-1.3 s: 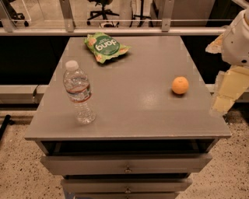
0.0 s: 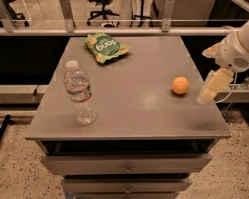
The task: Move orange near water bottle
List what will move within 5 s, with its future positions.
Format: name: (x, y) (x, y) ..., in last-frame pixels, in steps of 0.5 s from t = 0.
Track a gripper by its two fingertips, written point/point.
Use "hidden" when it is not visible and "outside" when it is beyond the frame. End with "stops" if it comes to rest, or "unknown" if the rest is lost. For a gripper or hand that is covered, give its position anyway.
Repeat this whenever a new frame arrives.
orange: (180, 86) (180, 86) (180, 86) (181, 83) (179, 78) (169, 74) (147, 78) (124, 85) (107, 91) (103, 94) (102, 98)
robot gripper: (201, 101)/(203, 53) (191, 102)/(196, 58) (182, 100)/(188, 65) (176, 94)/(180, 73) (174, 87)/(177, 72) (164, 83)/(167, 68) (143, 87)/(145, 72) (120, 95)/(121, 79) (104, 101)/(104, 84) (101, 105)/(101, 88) (100, 109)/(100, 92)

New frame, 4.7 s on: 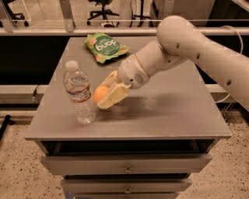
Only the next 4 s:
orange: (102, 95) (102, 99) (102, 99) (104, 92) (102, 95) (107, 95) (117, 95) (107, 91) (96, 87)
robot gripper: (100, 106)/(100, 89) (99, 109)/(100, 92) (99, 110)/(99, 93) (107, 116)/(101, 84) (115, 115)/(109, 77) (123, 110)/(117, 70) (130, 107)/(124, 65) (138, 105)/(132, 63) (147, 102)/(141, 60)

